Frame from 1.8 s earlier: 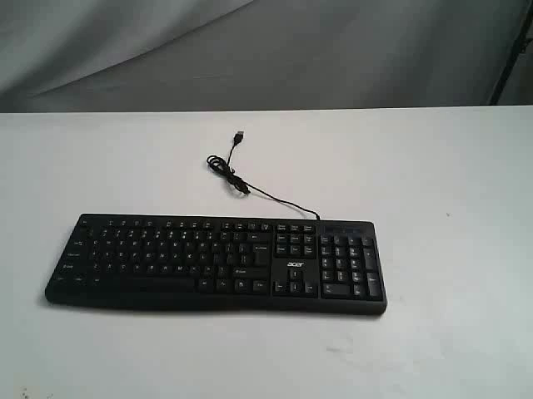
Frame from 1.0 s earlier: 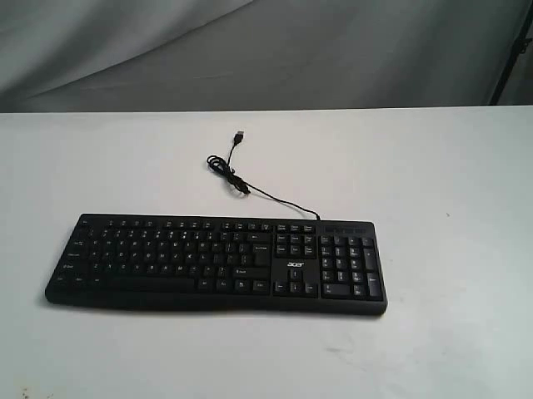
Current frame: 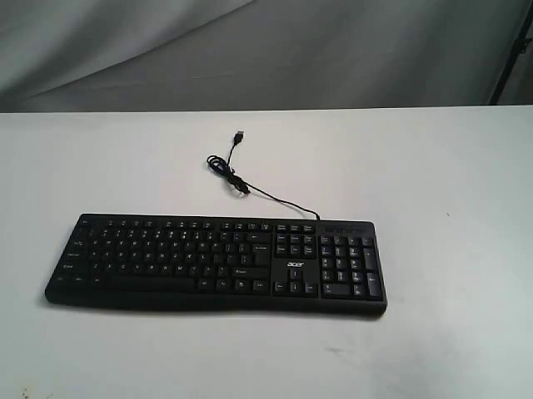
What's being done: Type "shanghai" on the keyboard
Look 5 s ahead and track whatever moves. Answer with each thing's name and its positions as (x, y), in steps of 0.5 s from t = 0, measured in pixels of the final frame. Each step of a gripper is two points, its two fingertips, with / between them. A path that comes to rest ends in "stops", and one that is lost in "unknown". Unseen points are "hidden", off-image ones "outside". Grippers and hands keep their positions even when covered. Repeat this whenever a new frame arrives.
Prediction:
robot's right gripper: outside (367, 86)/(367, 86) (123, 225)/(123, 225) (92, 242)/(92, 242) (98, 250)/(98, 250) (100, 252)/(100, 252) (99, 247)/(99, 247) (158, 250)/(158, 250) (158, 242)/(158, 242) (158, 253)/(158, 253) (130, 238)/(130, 238)

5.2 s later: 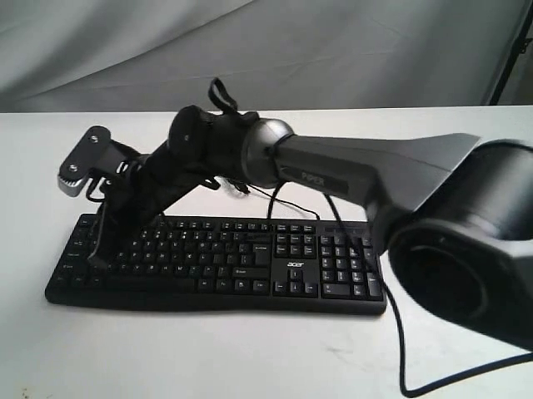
robot's right gripper: (99, 231)/(99, 231) (87, 241)/(87, 241) (84, 245)/(84, 245) (84, 251)/(84, 251) (85, 252)/(85, 252) (96, 232)/(96, 232) (133, 222)/(133, 222) (166, 237)/(166, 237) (149, 255)/(149, 255) (156, 257)/(156, 257) (160, 266)/(160, 266)

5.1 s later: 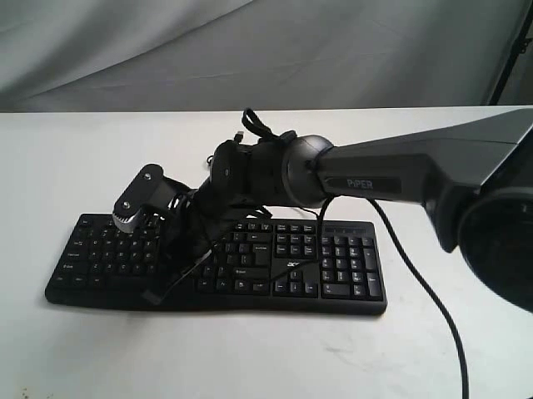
robot's right gripper: (160, 265)/(160, 265) (159, 262)/(159, 262) (146, 245)/(146, 245) (143, 252)/(143, 252) (144, 255)/(144, 255) (145, 251)/(145, 251) (157, 255)/(157, 255) (141, 245)/(141, 245) (84, 243)/(84, 243) (87, 250)/(87, 250) (87, 248)/(87, 248)

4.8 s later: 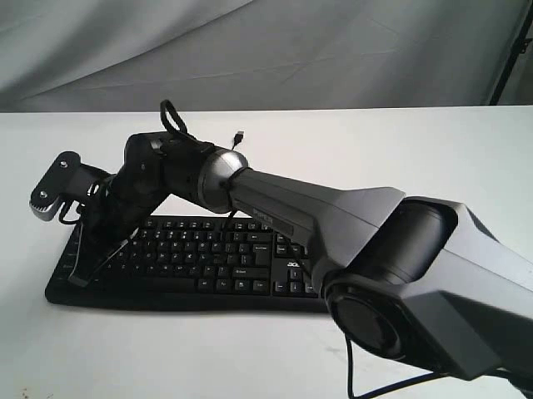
robot's right gripper: (87, 249)/(87, 249) (88, 252)/(88, 252) (113, 243)/(113, 243) (182, 240)/(182, 240) (179, 243)/(179, 243) (185, 240)/(185, 240) (185, 241)/(185, 241) (184, 244)/(184, 244) (180, 235)/(180, 235) (218, 174)/(218, 174) (249, 109)/(249, 109)

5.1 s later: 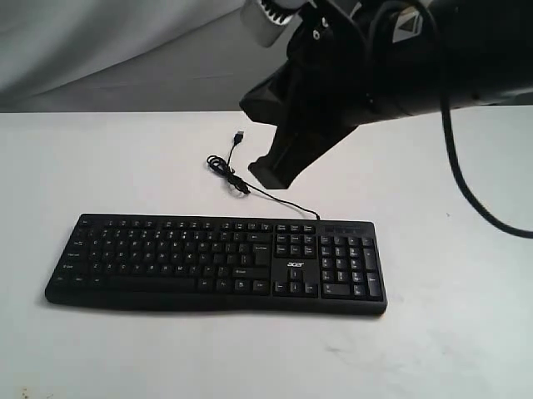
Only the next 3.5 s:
robot's right gripper: (249, 109)/(249, 109) outside outside stops

